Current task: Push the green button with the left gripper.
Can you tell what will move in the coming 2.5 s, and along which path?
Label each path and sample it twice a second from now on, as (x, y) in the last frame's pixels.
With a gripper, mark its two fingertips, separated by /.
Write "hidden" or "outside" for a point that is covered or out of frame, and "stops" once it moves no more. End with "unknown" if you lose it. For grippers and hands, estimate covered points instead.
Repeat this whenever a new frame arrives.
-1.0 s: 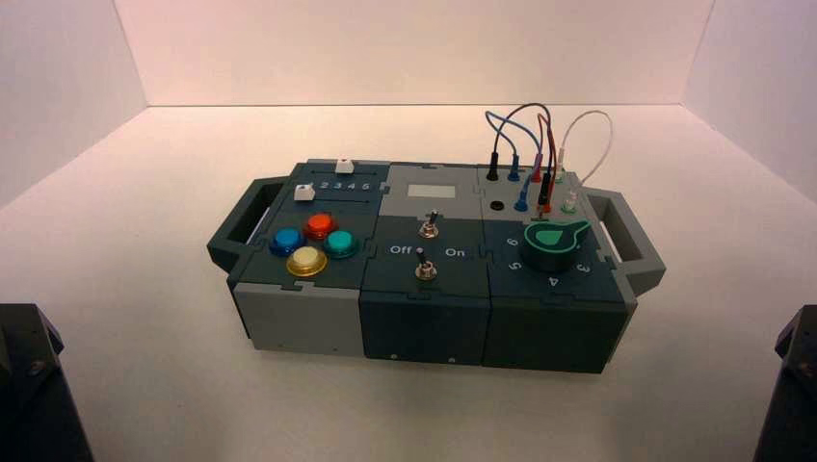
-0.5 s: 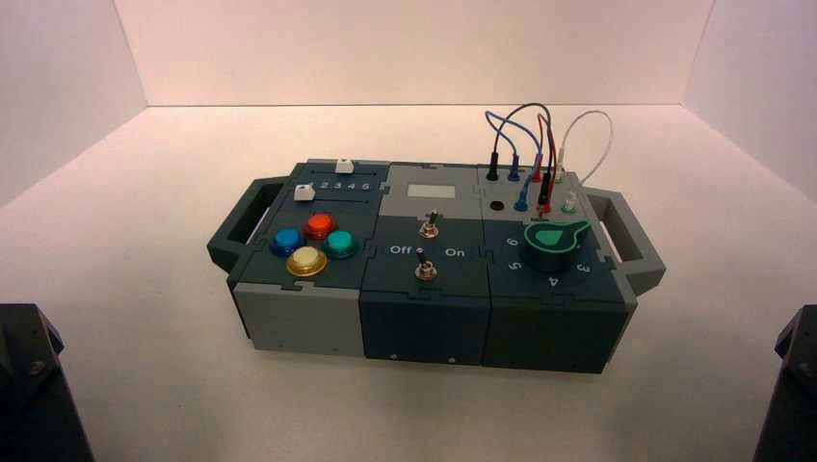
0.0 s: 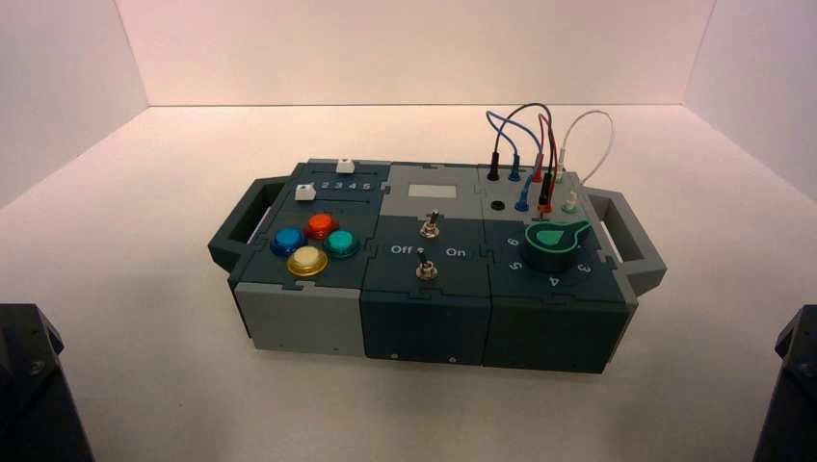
robot's left gripper: outside outside (274, 78)/(274, 78) (325, 183)/(325, 183) (349, 211)/(349, 211) (348, 238)/(348, 238)
robot's right gripper: outside outside outside (620, 19)/(621, 19) stops

